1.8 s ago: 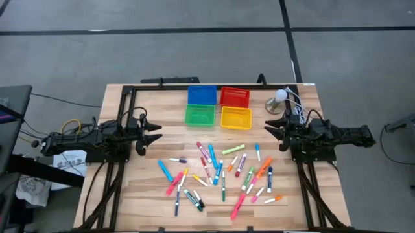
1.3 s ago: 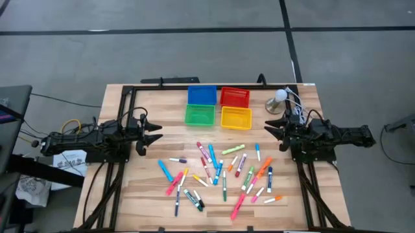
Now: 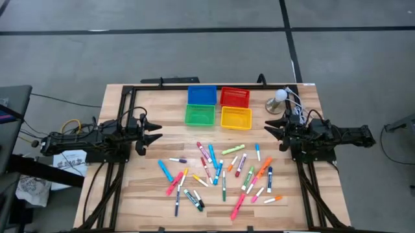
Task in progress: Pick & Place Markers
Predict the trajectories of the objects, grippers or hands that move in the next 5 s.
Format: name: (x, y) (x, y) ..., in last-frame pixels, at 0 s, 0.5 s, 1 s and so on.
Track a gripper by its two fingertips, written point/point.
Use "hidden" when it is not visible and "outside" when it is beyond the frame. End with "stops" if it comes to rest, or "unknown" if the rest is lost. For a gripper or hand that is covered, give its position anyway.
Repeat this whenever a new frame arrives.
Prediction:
robot's right gripper: (264, 127)/(265, 123) (264, 126)/(264, 123) (266, 128)/(265, 125) (259, 132)/(259, 129) (258, 143)/(261, 140) (255, 148)/(263, 144) (255, 152)/(264, 148) (254, 154)/(263, 150) (255, 154)/(262, 150) (255, 152)/(259, 150) (256, 151)/(258, 150)

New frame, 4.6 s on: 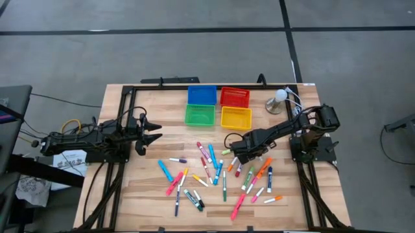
white marker with light blue cap: (257, 153) (257, 153) hidden hidden (238, 114) (236, 94) hidden hidden hidden hidden hidden
pink highlighter: (238, 206) (238, 206) (237, 206) (237, 206) (232, 203) (228, 201) (228, 201) (229, 202) stops
robot's right gripper: (255, 152)/(259, 150) (256, 151)/(258, 150) (262, 145)/(263, 145) (251, 137)/(252, 137) (236, 112)/(237, 111) (238, 90)/(239, 89) (231, 84)/(232, 84) (233, 92)/(233, 91) (235, 97)/(236, 96) stops

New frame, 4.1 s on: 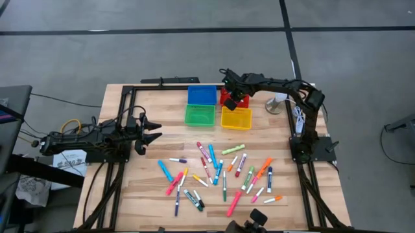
robot's right gripper: (235, 97)/(236, 96) (237, 99)/(238, 98) (236, 98)/(237, 97) (235, 100)/(237, 98) (232, 94)/(235, 91) (230, 106)/(231, 102) (238, 150)/(236, 146) (231, 160)/(229, 156) (231, 166)/(228, 162) stops

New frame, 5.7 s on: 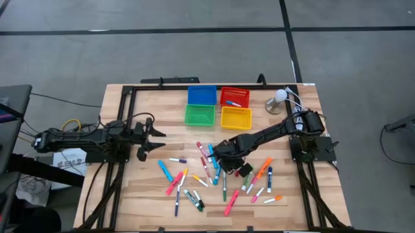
white marker with orange cap: hidden hidden hidden hidden hidden (231, 148) (231, 147) (227, 133) hidden hidden hidden
robot's right gripper: (232, 165)/(230, 162) (235, 165)/(233, 163) (234, 164)/(233, 162) (234, 163)/(234, 162) (236, 156)/(235, 155) (236, 150)/(236, 149) (230, 150)/(230, 149) (227, 136)/(226, 135) (224, 107)/(223, 106) (232, 92)/(232, 91) (233, 96)/(233, 95)

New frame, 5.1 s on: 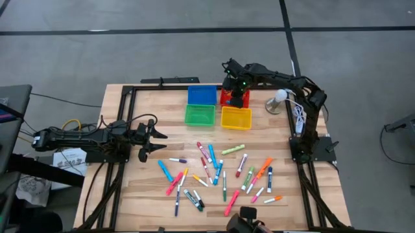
robot's right gripper: (233, 96)/(233, 95) (235, 102)/(235, 101) (234, 102)/(234, 101) (234, 104)/(234, 101) (230, 100)/(230, 97) (228, 116)/(228, 113) (233, 140)/(233, 136) (240, 162)/(239, 158) (243, 178)/(242, 174) (222, 181)/(221, 177) (212, 182)/(212, 177)

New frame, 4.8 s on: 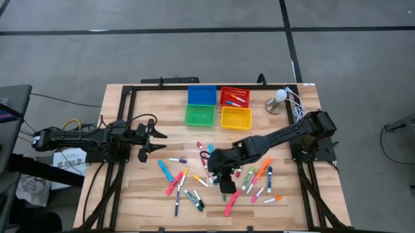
robot's left gripper: (169, 139)/(167, 147) (166, 158)/(161, 166) (176, 172)/(171, 179) (174, 173)/(170, 180) (178, 158)/(175, 166) (179, 159)/(176, 167) (180, 160)/(178, 167) (180, 158)/(179, 166) stops
robot's right gripper: (214, 182)/(214, 177) (211, 179)/(211, 175) (218, 177)/(217, 173) (224, 182)/(223, 178) (221, 170)/(220, 166) (220, 165)/(219, 161) (226, 151)/(225, 147) (244, 145)/(242, 141) (253, 137)/(251, 133) stops

